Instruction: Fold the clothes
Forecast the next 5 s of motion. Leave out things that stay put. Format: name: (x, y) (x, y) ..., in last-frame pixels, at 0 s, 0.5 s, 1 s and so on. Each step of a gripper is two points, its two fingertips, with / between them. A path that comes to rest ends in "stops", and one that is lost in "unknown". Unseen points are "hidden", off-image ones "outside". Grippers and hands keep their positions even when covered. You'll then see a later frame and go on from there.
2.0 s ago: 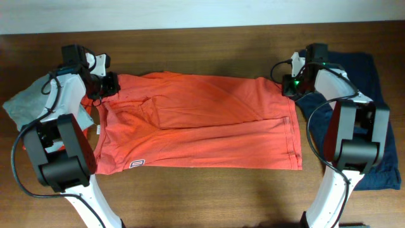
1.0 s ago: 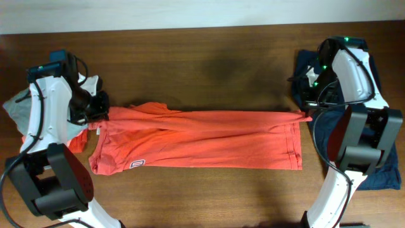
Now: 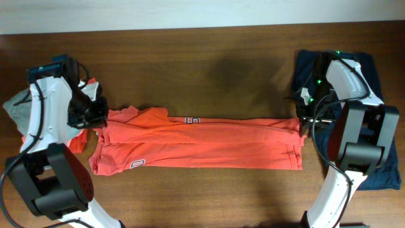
robot's left gripper: (103, 126)/(106, 125) (124, 113)/(129, 112) (124, 117)/(137, 115) (125, 122)/(139, 121) (134, 128)/(134, 128) (131, 134)/(131, 134) (123, 150)/(127, 150) (146, 146)/(146, 146) (130, 144)/(141, 143) (132, 146)/(137, 145) (115, 123)/(116, 123)

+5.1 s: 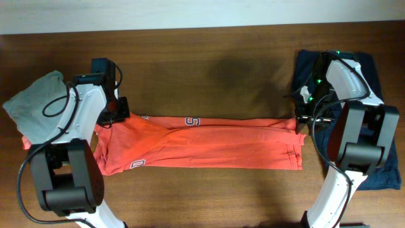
red T-shirt with white lettering: (194, 144) (194, 144) (194, 144) (194, 144) (194, 144) (194, 144) (195, 142) (218, 136) (207, 138) (196, 139) (192, 140)
robot's left gripper: (112, 121)/(118, 120) (111, 133)/(121, 131) (114, 133)/(123, 132) (115, 144)/(124, 142) (115, 144)/(124, 142) (116, 145)/(125, 143) (117, 148)/(125, 147) (110, 132)/(122, 129) stops
robot's right gripper: (297, 133)/(309, 135) (296, 133)/(309, 134) (295, 131)/(307, 133) (292, 129)/(307, 132) (291, 140)/(304, 145) (286, 140)/(295, 145) (291, 140)/(291, 140) (312, 114)/(313, 115) (244, 119)/(244, 119) (214, 135)/(219, 133) (231, 133)/(237, 131)

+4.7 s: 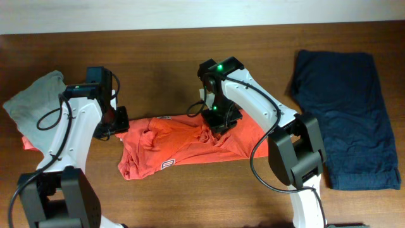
red T-shirt with white lettering: (192, 140) (192, 140) (192, 140) (192, 140) (192, 140) (192, 140) (192, 140) (193, 140) (165, 138) (146, 135) (166, 135)
robot's left gripper: (109, 132)/(122, 129) (109, 132)/(122, 129) (109, 133)/(122, 130) (109, 133)/(122, 130) (109, 134)/(122, 131) (104, 138)/(127, 132) (112, 147)/(134, 142) (136, 148)/(140, 147) (113, 143)/(115, 143) (103, 129)/(104, 128) (153, 117)/(154, 116)
robot's right gripper: (215, 136)/(221, 134) (237, 133)/(243, 131) (234, 154)/(238, 152) (224, 138)/(228, 136) (211, 121)/(215, 119) (215, 116)/(221, 113) (264, 94)/(280, 91) (270, 93)/(285, 90) stops

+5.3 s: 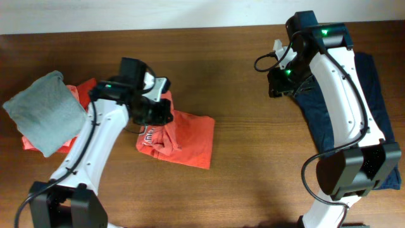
red T-shirt with white lettering: (177, 136) (190, 143) (201, 148) (198, 146) (194, 144) stops
robot's left gripper: (171, 118)/(172, 118) (191, 130)/(193, 130) (217, 141)/(225, 146) (144, 105)/(155, 106) (146, 122)/(157, 122) (152, 125)/(163, 126) (159, 126)/(169, 127) (159, 135)/(170, 136) (162, 141)/(173, 142) (159, 149)/(170, 150) (161, 96)/(173, 99)
robot's right gripper: (270, 95)/(286, 92) (270, 96)/(286, 93) (271, 97)/(286, 94) (241, 113)/(256, 107) (191, 156)/(206, 149) (188, 167)/(204, 161) (186, 161)/(201, 157) (207, 163)/(207, 163) (237, 167)/(240, 166) (241, 158)/(245, 157) (221, 148)/(225, 147)

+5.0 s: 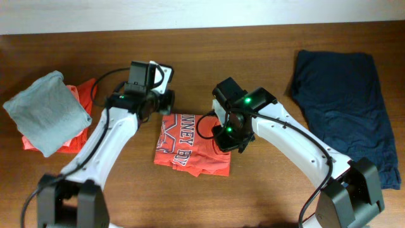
red T-shirt with white lettering: (193, 144) (193, 144) (195, 156) (196, 160) (196, 160) (196, 160) (197, 161) (182, 142) (125, 116) (77, 100) (60, 96)
robot's left gripper: (161, 96)/(173, 99) (171, 108)/(181, 110) (166, 132)/(176, 134) (162, 155)/(165, 156) (158, 129)/(176, 132) (172, 125)/(191, 131) (194, 138)/(197, 138) (185, 126)/(186, 126) (112, 83)/(114, 84) (64, 80)/(67, 80) (53, 78)/(56, 78)
robot's right gripper: (221, 148)/(225, 147) (212, 163)/(217, 162) (217, 176)/(224, 174) (235, 149)/(243, 147) (245, 146)/(255, 144) (248, 149)/(257, 146) (248, 149)/(257, 146) (251, 151)/(260, 148) stops

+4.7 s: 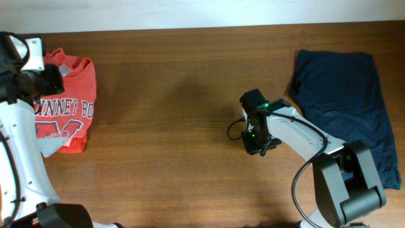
red T-shirt with white lettering: (63, 97) (59, 96) (55, 104) (51, 107) stops
robot's left gripper: (52, 77)/(54, 77) (46, 75)/(49, 75) (29, 86)/(31, 86) (6, 96)/(21, 90) outside/(18, 90) (61, 56)/(88, 53) (112, 67)/(145, 71) (113, 91)/(145, 93) (104, 118)/(141, 125) (108, 138)/(143, 144) (108, 138)/(143, 145)
robot's right gripper: (252, 151)/(261, 148) (253, 152)/(262, 150) (253, 153)/(262, 150) (253, 153)/(262, 150) (249, 153)/(264, 149) (236, 143)/(262, 135) (234, 86)/(264, 80) (269, 87)/(303, 87) (281, 132)/(315, 132) (284, 144)/(319, 143) (284, 149)/(319, 148)

